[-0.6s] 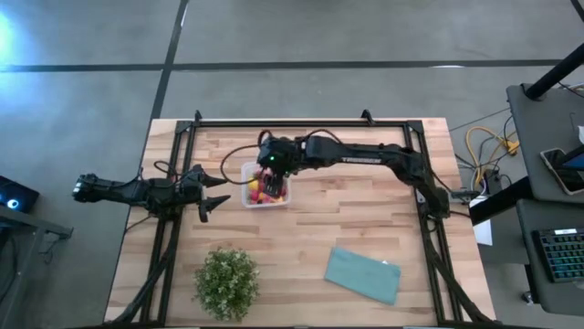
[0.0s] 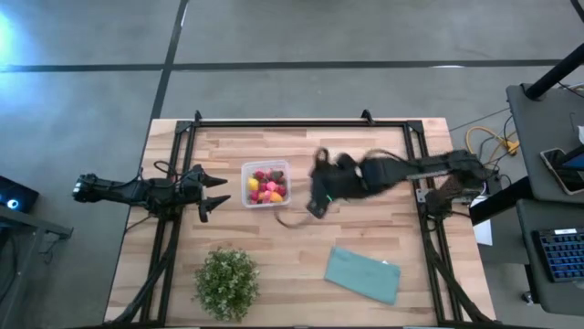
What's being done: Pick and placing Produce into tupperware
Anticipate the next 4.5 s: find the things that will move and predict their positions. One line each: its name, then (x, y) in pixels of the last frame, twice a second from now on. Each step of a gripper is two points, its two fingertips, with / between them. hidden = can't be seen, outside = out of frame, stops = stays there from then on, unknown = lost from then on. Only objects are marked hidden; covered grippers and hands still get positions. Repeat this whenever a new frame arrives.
robot's right gripper: (309, 188)/(318, 175) (366, 203)/(371, 190) (402, 189)/(402, 177) (396, 204)/(394, 194) (401, 211)/(397, 200) (403, 203)/(395, 190) (396, 203)/(391, 189) (385, 214)/(381, 200) stops

